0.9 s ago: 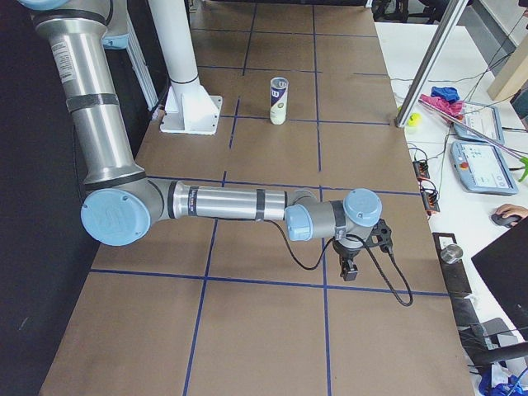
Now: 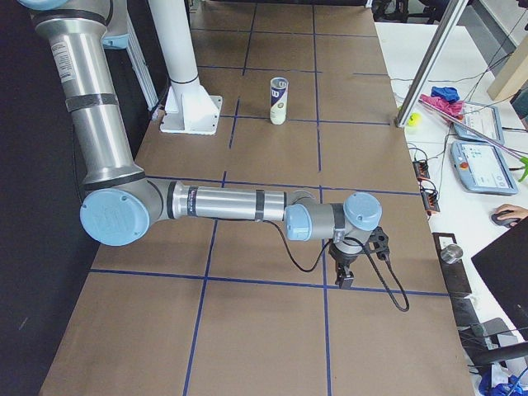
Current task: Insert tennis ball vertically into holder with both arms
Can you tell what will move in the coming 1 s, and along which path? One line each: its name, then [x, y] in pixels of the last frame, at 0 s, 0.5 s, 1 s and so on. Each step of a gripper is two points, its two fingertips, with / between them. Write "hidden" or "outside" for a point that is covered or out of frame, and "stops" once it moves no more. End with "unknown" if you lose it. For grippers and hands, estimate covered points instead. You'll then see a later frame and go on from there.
robot's right gripper: [331, 255]/[338, 283] [324, 258]/[331, 287] [317, 245]/[323, 273]

